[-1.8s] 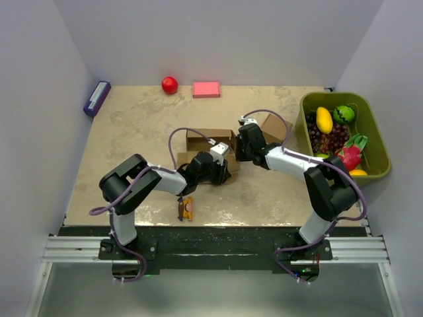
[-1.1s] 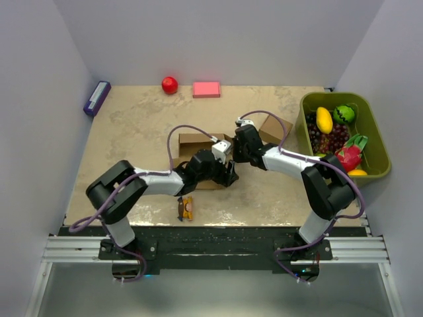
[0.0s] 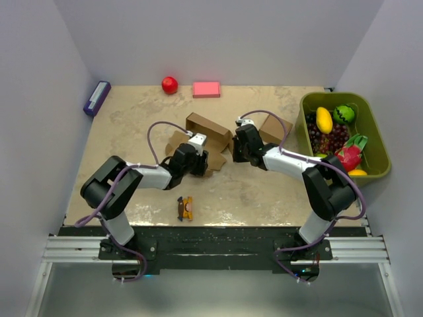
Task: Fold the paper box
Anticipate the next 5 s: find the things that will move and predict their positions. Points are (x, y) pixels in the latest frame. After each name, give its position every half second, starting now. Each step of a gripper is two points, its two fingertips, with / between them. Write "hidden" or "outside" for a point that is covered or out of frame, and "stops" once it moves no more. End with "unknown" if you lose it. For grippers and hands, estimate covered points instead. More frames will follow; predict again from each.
brown cardboard box with lid: (200, 143) (208, 153) (211, 156) (212, 157) (213, 157) (212, 157) (211, 159) stops
robot's left gripper: (198, 162)/(208, 165) (216, 171)/(225, 175) (222, 173)/(230, 177) (221, 172)/(229, 176) (221, 172)/(229, 175) (221, 172)/(228, 175) stops
robot's right gripper: (234, 156)/(234, 156) (234, 155)/(234, 155) (231, 159)/(233, 159) (229, 150)/(246, 149) (249, 141)/(261, 142) (237, 145)/(246, 143) (230, 149)/(239, 147) (228, 152)/(237, 149) (223, 150)/(231, 145) (221, 145)/(226, 142) (218, 142)/(224, 139)

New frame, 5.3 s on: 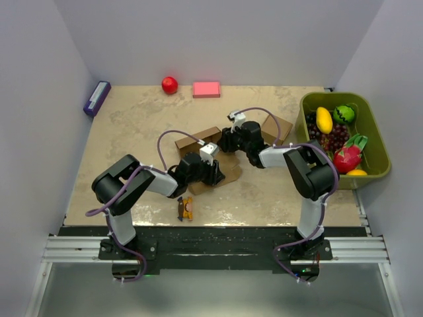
brown cardboard box with lid: (208, 159) (209, 159) (214, 163) (218, 168) (216, 169) (215, 168) (219, 167) (224, 172) (228, 172) stops
robot's left gripper: (220, 174)/(225, 177) (220, 174)/(225, 177) (216, 174)/(226, 180) (197, 148)/(211, 154) (193, 142)/(208, 148) (194, 142)/(208, 147) (195, 145)/(209, 150) (196, 150)/(210, 156) (206, 152)/(219, 161) (204, 145)/(219, 153) (204, 145)/(217, 151)
robot's right gripper: (218, 142)/(225, 139) (220, 140)/(222, 139) (224, 140)/(225, 140) (227, 146)/(228, 145) (226, 147)/(226, 147) (227, 146)/(228, 145) (226, 149)/(234, 148) (227, 153)/(245, 150) (228, 149)/(246, 149) (236, 136)/(247, 138) (233, 138)/(241, 139)

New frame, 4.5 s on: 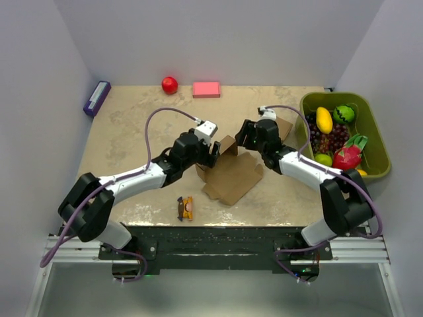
brown cardboard box with lid: (229, 172) (230, 172) (230, 172) (230, 172) (231, 172) (230, 168) (220, 154) stops
robot's left gripper: (204, 145)/(219, 153) (204, 145)/(217, 151) (205, 148)/(217, 154) (205, 147)/(219, 155) (210, 149)/(224, 160) (203, 151)/(212, 157) (195, 157)/(204, 160) (195, 161)/(205, 163) (195, 160)/(206, 163) (192, 155)/(210, 160) (184, 131)/(203, 141)
robot's right gripper: (236, 136)/(247, 138) (233, 138)/(241, 139) (235, 139)/(240, 140) (232, 136)/(249, 139) (245, 141)/(264, 144) (252, 147)/(271, 150) (246, 155)/(265, 157) (243, 153)/(260, 155) (235, 148)/(251, 148) (237, 145)/(238, 144) (224, 132)/(225, 132)

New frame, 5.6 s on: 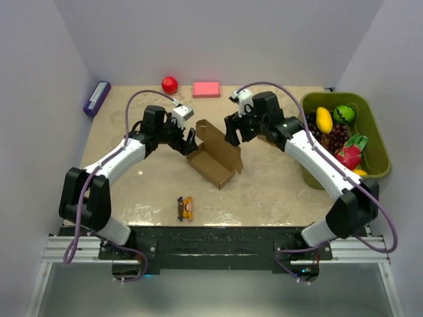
brown cardboard box with lid: (215, 154) (215, 154) (214, 154) (211, 151) (206, 146) stops
robot's left gripper: (184, 136)/(197, 147) (178, 133)/(194, 143) (171, 128)/(189, 138) (171, 128)/(189, 138) (168, 127)/(187, 136) (161, 124)/(182, 132) (161, 124)/(182, 132) (160, 124)/(181, 132) (159, 123)/(180, 131) (147, 120)/(170, 125) (145, 131)/(168, 135)
robot's right gripper: (226, 138)/(240, 129) (241, 171)/(254, 167) (239, 167)/(244, 166) (235, 152)/(236, 152) (231, 144)/(252, 133) (198, 168)/(219, 166) (172, 207)/(194, 204) (178, 209)/(194, 206) (185, 205)/(197, 200) (193, 147)/(202, 137) (197, 148)/(203, 138)

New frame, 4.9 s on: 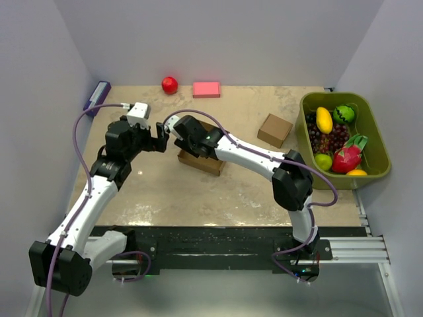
robot's left gripper: (145, 130)/(168, 134) (139, 134)/(162, 138) (124, 129)/(148, 129) (123, 126)/(148, 126) (128, 126)/(152, 127) (142, 123)/(163, 128) (162, 125)/(179, 134) (170, 131)/(184, 140) (170, 130)/(183, 138) (176, 126)/(187, 134) (182, 126)/(187, 130)
robot's right gripper: (196, 147)/(202, 137) (196, 152)/(202, 142) (196, 151)/(203, 140) (201, 159)/(207, 149) (199, 160)/(208, 144) (205, 142)/(221, 130) (232, 157)/(250, 150) (230, 149)/(239, 146) (229, 150)/(232, 148) (228, 150)/(232, 148) (227, 153)/(239, 148)

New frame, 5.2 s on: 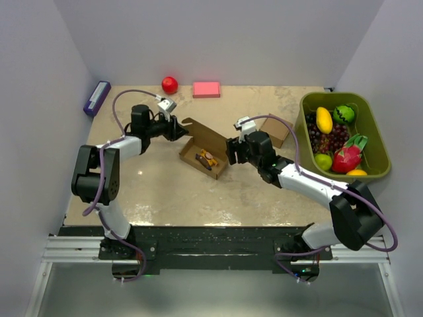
brown cardboard box with lid: (206, 149) (207, 147) (209, 146) (211, 145) (210, 149) (209, 154) (208, 159) (209, 160) (207, 162) stops
robot's left gripper: (184, 128)/(188, 131) (188, 131)/(189, 132) (195, 132)/(195, 132) (192, 136)/(192, 136) (189, 141)/(189, 141) (190, 149)/(190, 149) (189, 156)/(189, 156) (188, 156)/(188, 156) (180, 162)/(188, 162) (169, 163)/(184, 164) (165, 153)/(183, 154)
robot's right gripper: (227, 152)/(241, 145) (232, 154)/(238, 152) (240, 152)/(240, 152) (236, 146)/(236, 146) (230, 148)/(230, 148) (231, 156)/(231, 156) (227, 167)/(241, 167) (226, 173)/(246, 169) (210, 146)/(231, 145) (201, 152)/(220, 151) (200, 153)/(219, 152)

